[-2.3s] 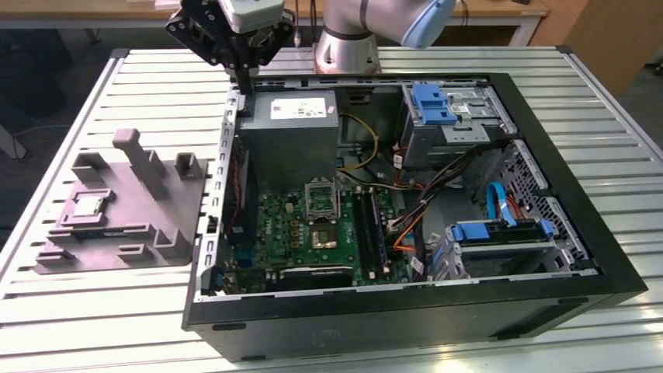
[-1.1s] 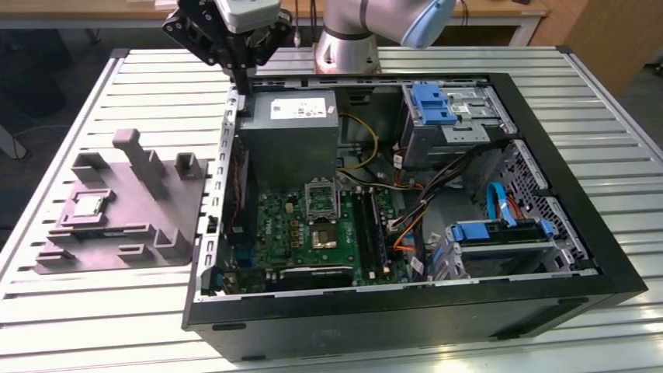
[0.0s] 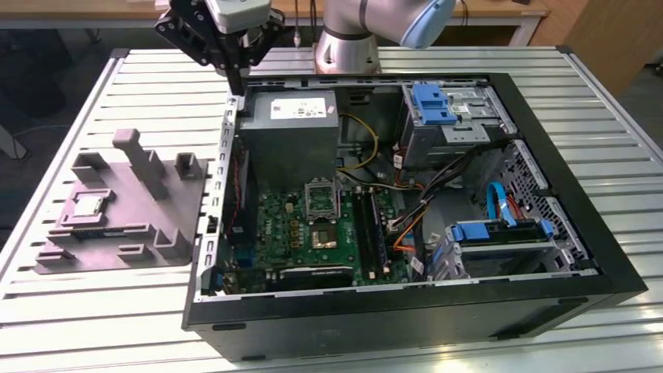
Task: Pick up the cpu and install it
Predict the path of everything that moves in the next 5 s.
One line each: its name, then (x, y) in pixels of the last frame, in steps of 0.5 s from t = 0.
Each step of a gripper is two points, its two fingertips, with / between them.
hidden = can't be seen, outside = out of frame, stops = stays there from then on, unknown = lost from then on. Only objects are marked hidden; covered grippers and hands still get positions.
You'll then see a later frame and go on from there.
gripper: (242, 96)/(242, 96) (241, 96)/(241, 96) (241, 96)/(240, 96) (240, 96)/(239, 96) (239, 96)/(238, 96) (238, 96)/(237, 96) (237, 96)/(236, 96) (232, 96)/(232, 96) (231, 96)/(231, 96) (227, 96)/(226, 96) (226, 96)/(225, 96)

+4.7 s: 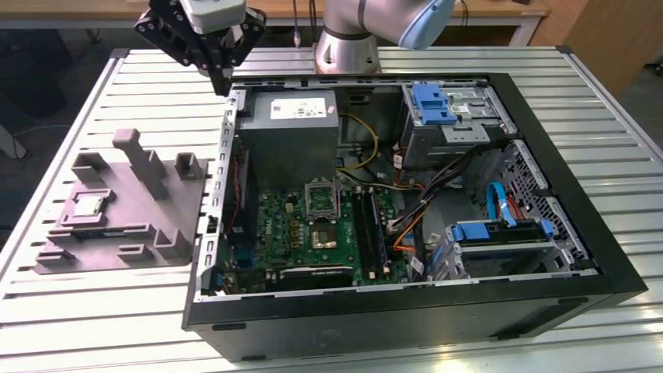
gripper: (226, 96)/(226, 96) (225, 96)/(225, 96) (224, 96)/(224, 96) (223, 97)/(223, 97) (222, 97)/(222, 97) (221, 97)/(221, 97) (219, 97)/(219, 97) (212, 97)/(211, 97) (207, 97)/(206, 97) stops

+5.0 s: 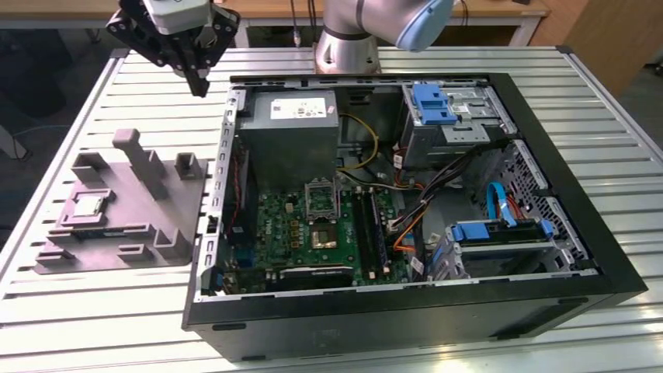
gripper: (203, 97)/(203, 97) (195, 98)/(195, 98) (188, 98)/(187, 98) (176, 99)/(175, 99) (156, 99)/(156, 99) (142, 100)/(141, 100) (141, 100)/(140, 100) (126, 101)/(125, 101) (106, 102)/(106, 102) (84, 103)/(83, 103) (70, 104)/(69, 104)

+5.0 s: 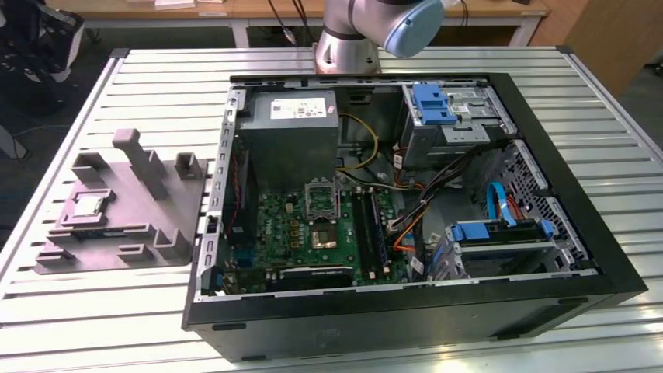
gripper: (70, 104)/(69, 104) (52, 105)/(52, 105) (36, 107)/(35, 107) (22, 108)/(22, 108) (12, 109)/(12, 109) (9, 110)/(8, 110) (9, 110)/(8, 110) (9, 110)/(8, 110) (15, 110)/(3, 110) (36, 101)/outside (36, 101)/outside

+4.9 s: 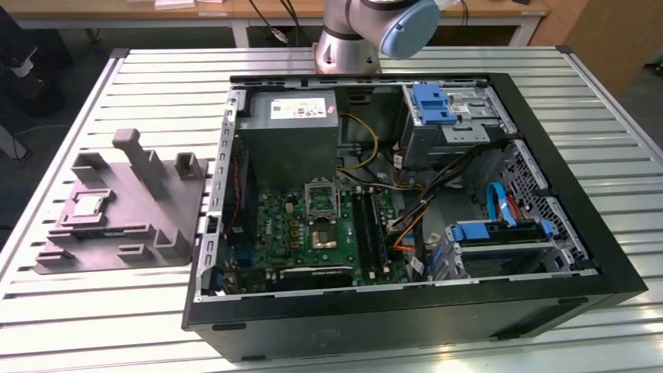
gripper: (36, 101)/outside (36, 101)/outside (35, 103)/outside (35, 103)/outside (36, 101)/outside (36, 101)/outside (36, 101)/outside (34, 104)/outside (35, 105)/outside (40, 111)/outside (43, 115)/outside

